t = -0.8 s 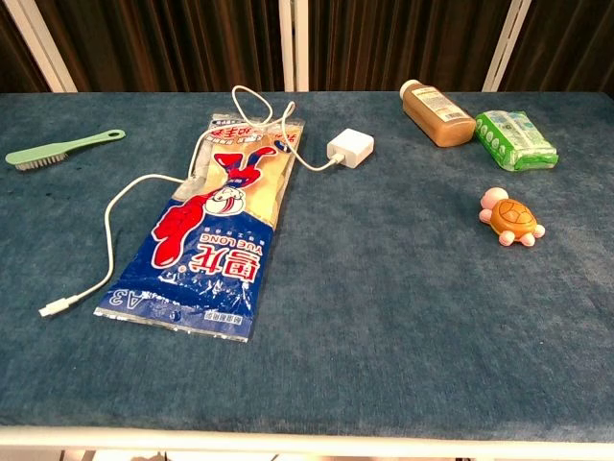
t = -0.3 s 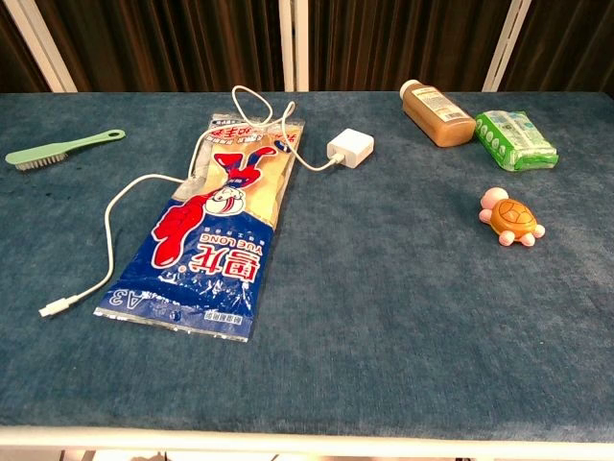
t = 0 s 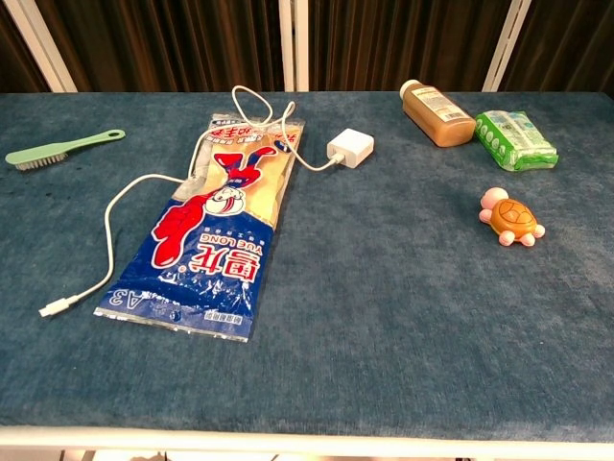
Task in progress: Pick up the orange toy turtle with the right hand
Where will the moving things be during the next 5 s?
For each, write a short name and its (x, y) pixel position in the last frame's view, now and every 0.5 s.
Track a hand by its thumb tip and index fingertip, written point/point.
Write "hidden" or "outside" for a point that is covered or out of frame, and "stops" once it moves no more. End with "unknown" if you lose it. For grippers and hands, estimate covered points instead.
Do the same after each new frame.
orange toy turtle: (510, 217) (510, 217) (505, 216) (499, 213) (495, 207) (502, 215) (507, 216) (508, 218) (517, 220) (522, 219) (524, 212)
right robot hand: outside (555, 218)/(501, 126) (530, 222)/(490, 163) (507, 222)/(480, 192) (500, 213)/(479, 188) (514, 228)/(484, 184) (530, 242)/(484, 159) (509, 236)/(497, 205) (517, 239)/(509, 208) (532, 247)/(487, 164) (525, 238)/(497, 178)

